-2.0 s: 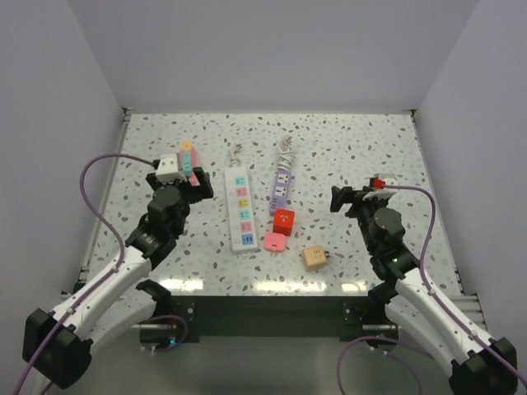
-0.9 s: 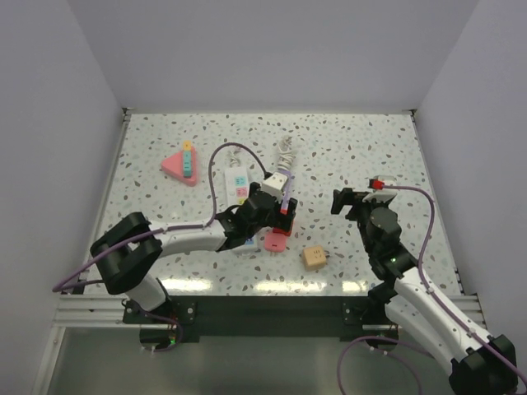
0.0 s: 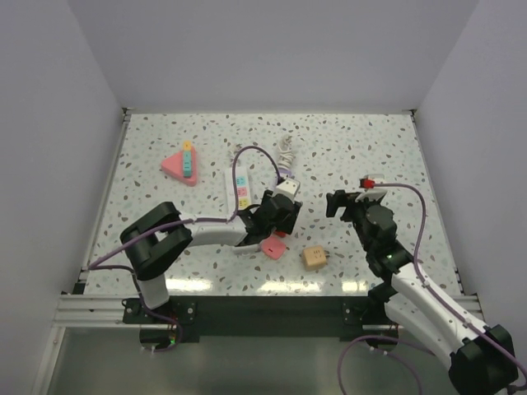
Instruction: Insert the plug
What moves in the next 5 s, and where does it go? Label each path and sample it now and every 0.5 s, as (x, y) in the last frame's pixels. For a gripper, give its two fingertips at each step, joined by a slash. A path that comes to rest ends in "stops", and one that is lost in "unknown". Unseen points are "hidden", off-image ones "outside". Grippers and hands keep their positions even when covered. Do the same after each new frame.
red cube plug: (282, 223) (271, 195) (273, 197) (273, 197) (273, 197) (273, 197) (273, 196) (271, 204) (265, 214) (264, 215) (261, 209)
robot's left gripper: (275, 211)/(292, 218) (261, 184)/(279, 185) (263, 188)/(280, 185) (264, 191)/(280, 184) (263, 192)/(278, 184) (260, 194)/(276, 185) (248, 184)/(270, 175) (230, 188)/(253, 192) (250, 200)/(270, 212) (257, 204)/(275, 217) (266, 205)/(276, 215)
robot's right gripper: (327, 194)/(355, 192) (297, 205)/(322, 192) (270, 217)/(291, 196) (259, 213)/(282, 192) (260, 204)/(280, 187) (260, 204)/(278, 189) (265, 208)/(281, 192) (268, 222)/(279, 202) (263, 230)/(271, 208) (264, 230)/(272, 208) (266, 227)/(275, 205)

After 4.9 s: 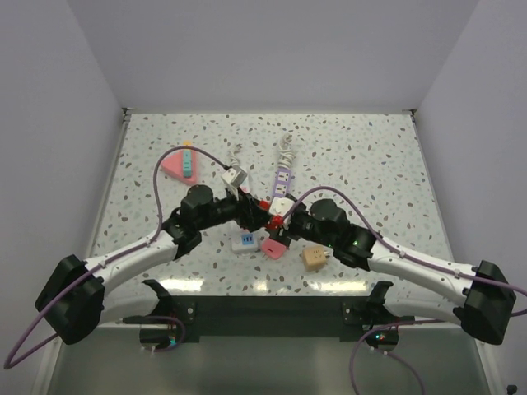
red cube plug: (263, 212) (257, 201) (256, 201) (254, 200) (254, 198) (254, 196) (262, 175) (244, 169) (245, 180) (246, 183) (251, 181)
robot's left gripper: (265, 206)/(276, 217) (248, 187)/(256, 198) (254, 186)/(255, 204) (250, 182)/(249, 204) (253, 182)/(250, 202) (253, 181)/(251, 198) (240, 165)/(247, 185) (203, 171)/(225, 173) (201, 183)/(223, 182) (207, 185)/(228, 185) (211, 182)/(232, 181)
robot's right gripper: (266, 228)/(274, 206) (267, 211)/(284, 186) (267, 198)/(283, 174) (263, 216)/(267, 185) (259, 217)/(260, 188) (253, 208)/(255, 189) (260, 185)/(270, 171) (240, 166)/(254, 157) (242, 185)/(255, 177) (242, 188)/(255, 180) (246, 183)/(260, 176)

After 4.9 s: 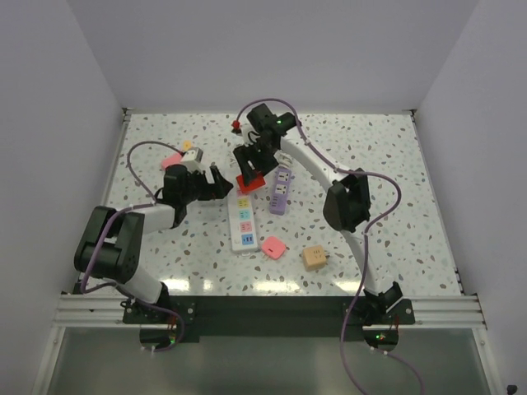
red cube plug: (250, 180) (255, 186) (259, 194) (254, 211) (256, 225) (259, 230) (258, 230) (257, 230) (259, 230) (261, 228) (262, 227)
white power strip: (241, 209) (241, 209) (243, 211) (246, 215) (247, 217) (247, 217) (247, 217) (247, 217) (249, 216) stops
robot's left gripper: (211, 185)/(231, 185) (215, 169)/(235, 167) (225, 169)/(245, 168) (235, 176)/(254, 178) (234, 181)/(254, 183) stops
robot's right gripper: (246, 184)/(260, 176) (251, 189)/(265, 182) (255, 193)/(268, 185) (249, 215)/(263, 206) (253, 230)/(268, 222) (254, 232)/(270, 225) (252, 234)/(268, 227) (252, 233)/(268, 226) (255, 232)/(272, 225) stops

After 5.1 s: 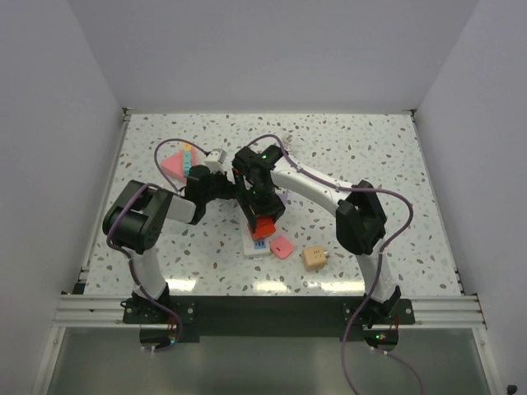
red cube plug: (262, 226) (262, 224) (262, 221) (262, 219) (261, 217) (261, 215) (262, 214) stops
white power strip: (251, 213) (252, 211) (252, 209) (251, 206) (251, 204) (250, 201) stops
robot's right gripper: (255, 229)/(272, 223) (256, 226)/(273, 220) (255, 222)/(273, 217) (255, 221)/(273, 216) (256, 222)/(273, 216) (254, 217)/(272, 211) (253, 216)/(272, 209) (253, 216)/(272, 209) (254, 213)/(272, 206) stops

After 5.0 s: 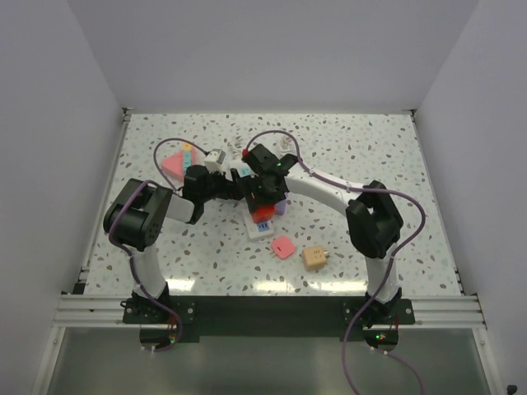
white power strip: (252, 198) (252, 198) (252, 198) (252, 198) (252, 199) (255, 201) (256, 203) (256, 206) (257, 210) stops
robot's left gripper: (232, 183)/(251, 186) (232, 183)/(250, 186) (232, 182)/(248, 185) (232, 182)/(248, 184) (233, 182)/(248, 184) (233, 182)/(248, 184) (233, 182)/(248, 184) (233, 182)/(248, 185) (232, 186)/(247, 189) (230, 192)/(245, 194) (213, 189)/(232, 189)
robot's right gripper: (252, 211)/(269, 204) (251, 210)/(269, 204) (251, 210)/(269, 204) (250, 209)/(267, 203) (251, 209)/(269, 204) (252, 210)/(270, 206) (254, 212)/(273, 209) (254, 215)/(272, 213) (253, 223)/(272, 222) (253, 226)/(272, 226) (251, 227)/(270, 227)

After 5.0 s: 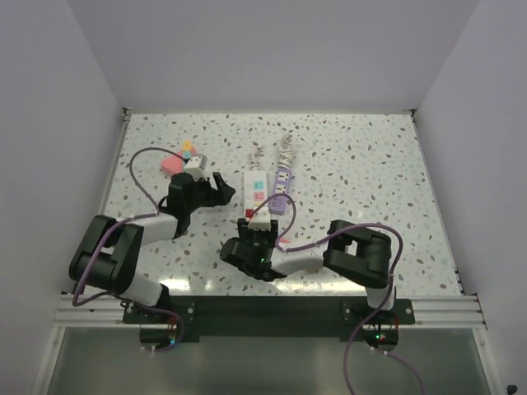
small pink plug: (286, 250) (286, 250) (286, 250) (286, 250) (286, 250) (286, 250) (286, 250) (286, 250) (284, 250) (279, 234) (269, 227)
white power strip: (258, 213) (237, 204) (222, 196) (219, 193) stops
robot's left gripper: (215, 190)/(234, 190) (191, 183)/(214, 179) (181, 185)/(205, 180) (172, 188)/(197, 181) (178, 188)/(203, 183) (217, 199)/(243, 204) (263, 234)/(285, 252) (273, 241)/(294, 259) (275, 243)/(290, 256) (272, 227)/(288, 242) (259, 221)/(275, 238)
robot's right gripper: (252, 227)/(271, 227) (235, 216)/(254, 215) (211, 205)/(229, 201) (205, 206)/(229, 197) (217, 201)/(244, 191) (258, 189)/(286, 183) (309, 191)/(337, 194) (312, 198)/(340, 201) (312, 200)/(340, 202) (293, 207)/(320, 202) (272, 220)/(293, 209)

